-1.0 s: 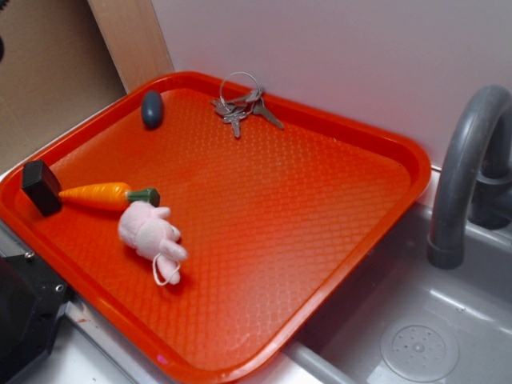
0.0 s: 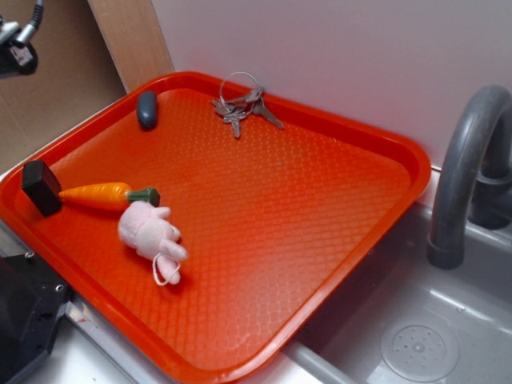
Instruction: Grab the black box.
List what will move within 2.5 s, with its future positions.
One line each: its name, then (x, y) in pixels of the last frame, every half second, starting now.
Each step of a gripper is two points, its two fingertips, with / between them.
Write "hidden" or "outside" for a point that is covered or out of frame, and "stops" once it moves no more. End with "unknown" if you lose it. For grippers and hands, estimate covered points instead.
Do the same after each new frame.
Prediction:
black box: (42, 188) (42, 188) (42, 188) (44, 181) (54, 143) (105, 45)
robot gripper: (0, 92)/(16, 72) (0, 155)/(37, 135) (0, 188)/(44, 171) (14, 188)/(64, 177) (30, 149)/(73, 147) (84, 41)/(125, 54)

